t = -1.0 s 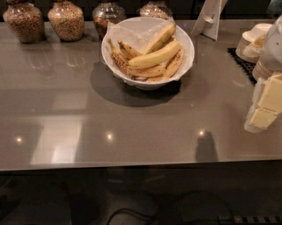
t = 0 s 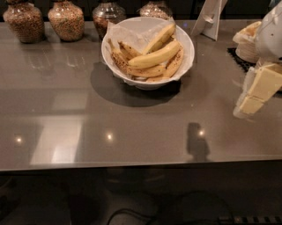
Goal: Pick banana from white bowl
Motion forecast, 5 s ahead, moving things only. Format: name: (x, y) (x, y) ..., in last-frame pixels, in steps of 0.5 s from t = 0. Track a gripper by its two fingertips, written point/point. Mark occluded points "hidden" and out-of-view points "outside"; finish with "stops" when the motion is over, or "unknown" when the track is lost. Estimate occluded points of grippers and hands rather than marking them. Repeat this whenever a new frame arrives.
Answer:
robot gripper: (239, 116)/(234, 40) (222, 98)/(217, 26) (208, 85)/(199, 19) (195, 75)/(183, 15) (183, 70)/(167, 15) (173, 71)/(158, 21) (167, 71)/(153, 32) (164, 72)/(153, 43) (167, 75)/(154, 47) (165, 69)/(153, 44) (163, 67)/(153, 45)

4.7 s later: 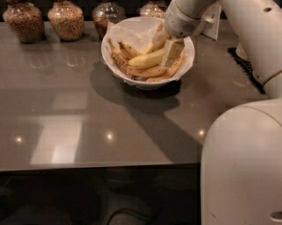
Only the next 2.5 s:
yellow banana: (156, 57) (156, 57) (156, 57) (157, 56) (160, 54) (164, 51)
robot gripper: (164, 67)/(153, 43) (163, 67)/(153, 46) (162, 66)/(153, 49) (162, 65)/(154, 50) (167, 62)/(159, 48) (171, 60)/(164, 46)

